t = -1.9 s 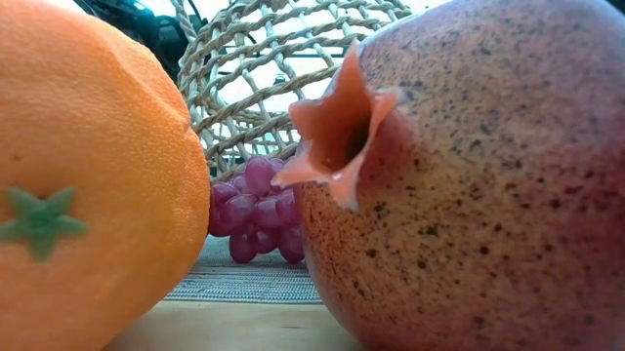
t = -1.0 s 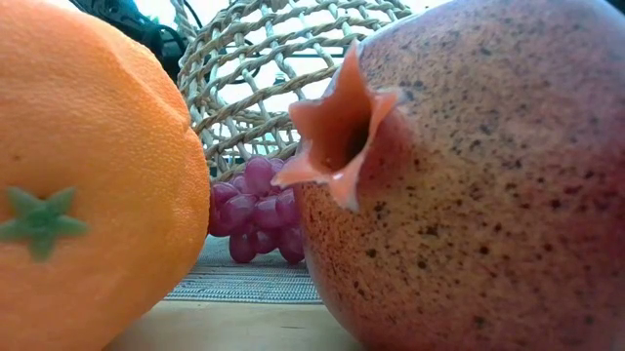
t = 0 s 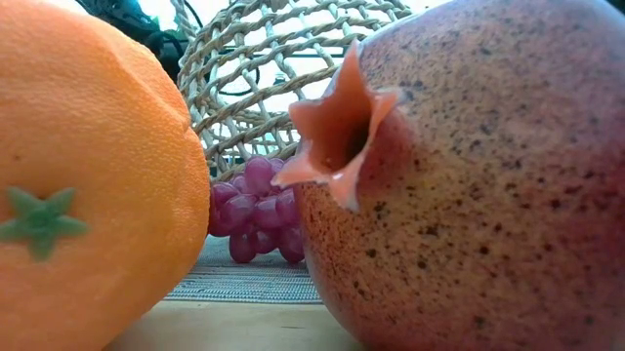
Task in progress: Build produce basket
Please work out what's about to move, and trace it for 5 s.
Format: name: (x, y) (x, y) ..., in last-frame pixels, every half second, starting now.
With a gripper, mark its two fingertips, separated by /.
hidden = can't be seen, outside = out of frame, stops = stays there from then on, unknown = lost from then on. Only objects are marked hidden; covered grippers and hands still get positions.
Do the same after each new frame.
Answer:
yellow bell pepper: hidden (209, 105) (227, 68) (246, 27) hidden hidden hidden hidden (285, 16) (291, 64) (311, 77)
black robot gripper: outside (193, 109)/(213, 96) (212, 72)/(230, 58) (232, 31)/(249, 18) outside outside outside outside (273, 14)/(291, 4) (281, 60)/(297, 47) (297, 77)/(316, 61)

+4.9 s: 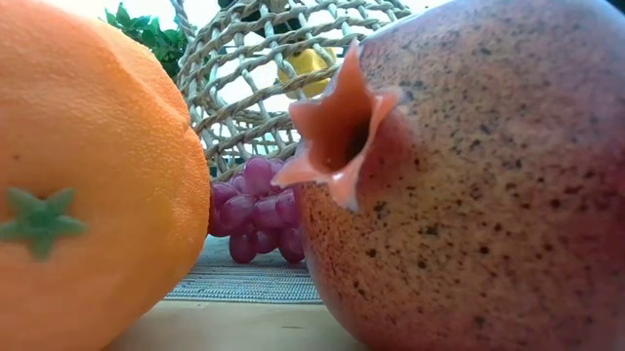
yellow bell pepper: (308, 73) (323, 92) hidden hidden hidden hidden hidden hidden hidden hidden hidden
black robot gripper: (295, 72)/(312, 57) (305, 96)/(330, 78) (311, 137)/(338, 123) (313, 162)/(343, 151) (304, 169)/(354, 160) (295, 128)/(348, 121) (279, 62)/(312, 57) (225, 41)/(253, 30) (151, 76)/(189, 70) outside outside

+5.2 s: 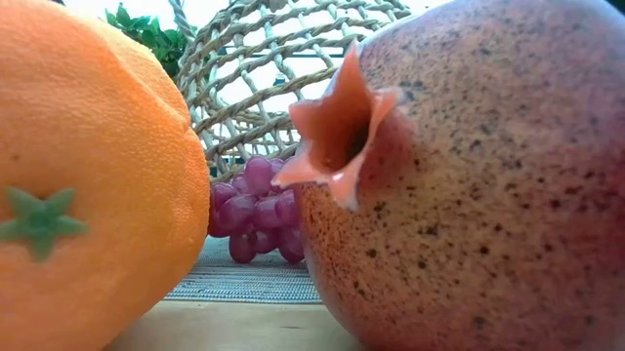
red apple: hidden hidden hidden hidden hidden (88, 41) (111, 1) hidden (268, 7) (276, 33) (287, 14)
black robot gripper: outside outside outside outside outside (63, 47)/(109, 34) outside outside outside (265, 29)/(284, 19) (272, 18)/(292, 3)

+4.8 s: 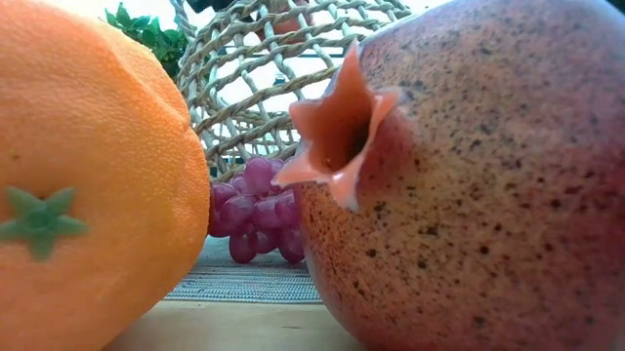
black robot gripper: (270, 20)/(290, 4) (276, 14)/(297, 1) (276, 12)/(297, 0) (291, 67)/(316, 55) (306, 122)/(334, 111) (307, 145)/(345, 134) (294, 144)/(342, 132) (281, 122)/(319, 107) (254, 38)/(278, 28) (175, 82)/(205, 73) outside

